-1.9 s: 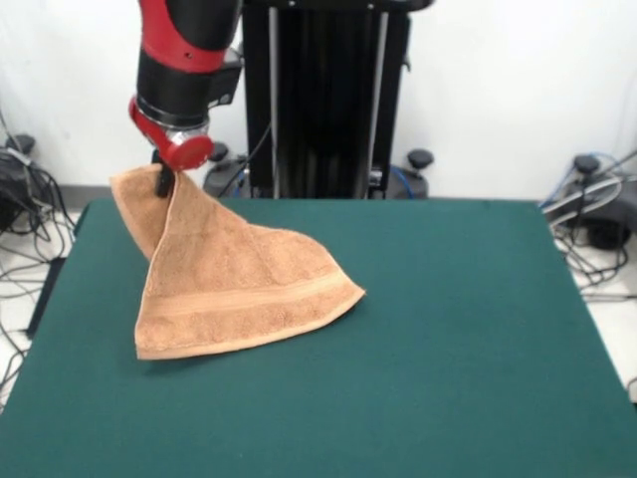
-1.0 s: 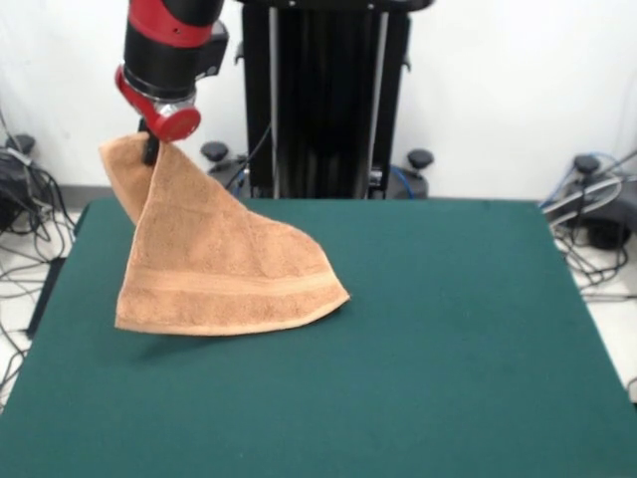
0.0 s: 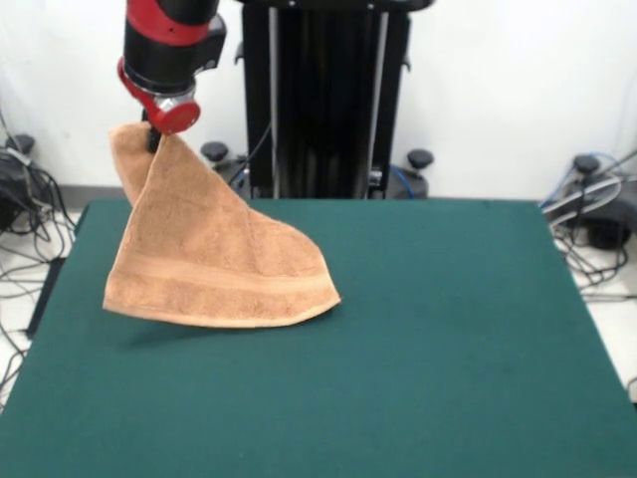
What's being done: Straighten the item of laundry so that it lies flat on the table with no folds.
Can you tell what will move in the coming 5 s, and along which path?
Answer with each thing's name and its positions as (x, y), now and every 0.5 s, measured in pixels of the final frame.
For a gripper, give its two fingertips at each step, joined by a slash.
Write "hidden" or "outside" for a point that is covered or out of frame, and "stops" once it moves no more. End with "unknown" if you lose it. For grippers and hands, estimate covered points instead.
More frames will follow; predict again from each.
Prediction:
orange towel: (208, 245) (210, 225) (210, 222) (212, 222) (215, 191) (212, 182) (201, 203) (233, 221) (261, 232) (280, 238) (333, 234)
gripper: (147, 151)/(147, 151) (167, 125)/(167, 125) (169, 121)/(169, 121) (175, 120)/(175, 120) (191, 81)/(191, 81) (184, 75)/(184, 75) (154, 121)/(154, 121) (212, 147)/(212, 147) (245, 151)/(245, 151) (263, 157)/(263, 157) (343, 143)/(343, 143)

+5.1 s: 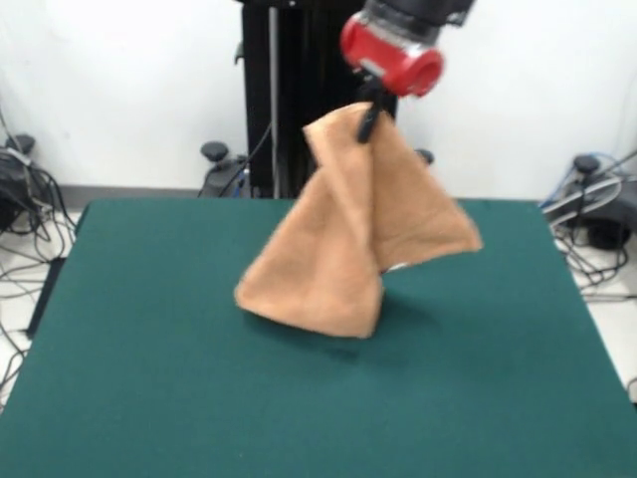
orange towel: (348, 231) (395, 206) (344, 225) (321, 252) (321, 263) (305, 223) (217, 176) (186, 162) (241, 210) (296, 256) (322, 288)
gripper: (363, 135)/(363, 135) (395, 109)/(395, 109) (320, 145)/(320, 145) (292, 178)/(292, 178) (301, 191)/(301, 191) (279, 149)/(279, 149) (202, 92)/(202, 92) (174, 81)/(174, 81) (211, 119)/(211, 119) (278, 165)/(278, 165) (340, 205)/(340, 205)

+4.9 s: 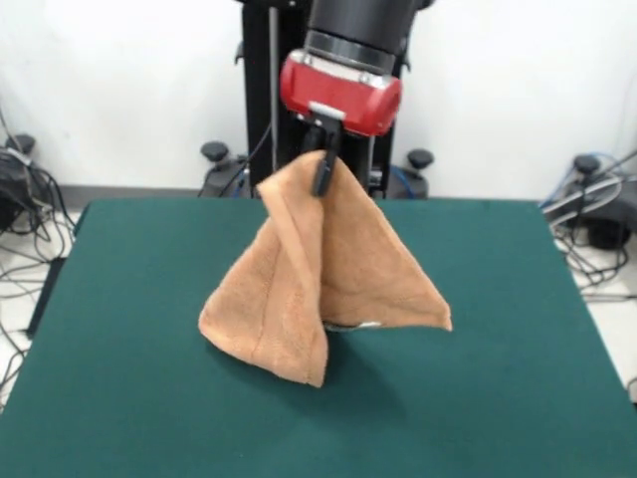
orange towel: (316, 282) (346, 311) (363, 326) (374, 338) (381, 350) (377, 353) (378, 352) (385, 348) (386, 347) (383, 345) (381, 347)
gripper: (328, 198)/(328, 198) (384, 224)/(384, 224) (427, 234)/(427, 234) (447, 250)/(447, 250) (469, 267)/(469, 267) (472, 272)/(472, 272) (474, 270)/(474, 270) (491, 261)/(491, 261) (470, 257)/(470, 257) (457, 250)/(456, 250) (457, 251)/(422, 249)

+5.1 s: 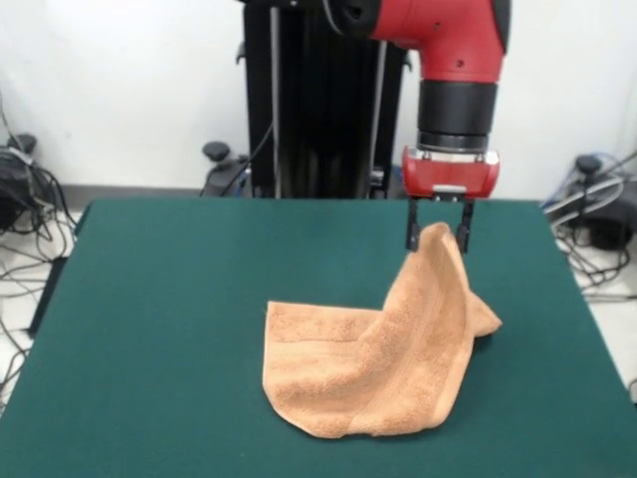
gripper: (456, 251)/(421, 249) (460, 244)/(424, 242) (362, 133)/(327, 125) (251, 18)/(218, 8) (199, 5)/outside (178, 72)/(140, 65) (207, 162)/(168, 158) (254, 218)/(217, 216) (272, 255)/(237, 254) (275, 274)/(241, 273) (274, 299)/(240, 298)

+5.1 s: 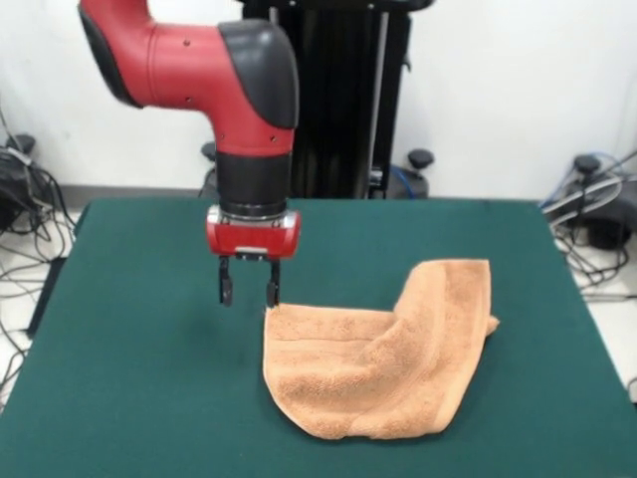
gripper: (270, 306)/(236, 305) (266, 333)/(234, 332) (324, 346)/(292, 349) (371, 320)/(339, 328) (352, 291)/(327, 298) (334, 307)/(311, 314) (334, 311)/(311, 319) (322, 305)/(298, 315) (276, 310)/(252, 318) (255, 325)/(230, 332) (256, 326)/(231, 334)

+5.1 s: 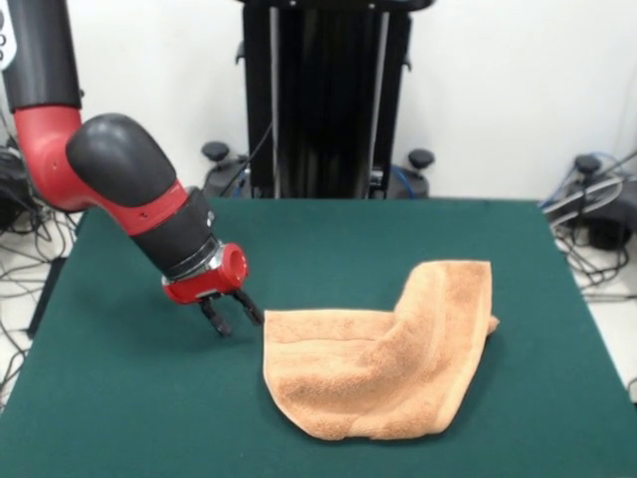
orange towel: (382, 358) (382, 358) (382, 358) (382, 358) (382, 358) (407, 361) (449, 365) (448, 366) (445, 368) stops
gripper: (256, 326)/(231, 334) (257, 327)/(232, 336) (256, 329)/(233, 337) (258, 331)/(235, 339) (275, 336)/(251, 345) (344, 333)/(320, 343) (403, 313)/(380, 326) (393, 318)/(369, 330) (382, 319)/(357, 331) (371, 318)/(345, 330) (367, 320)/(342, 331)

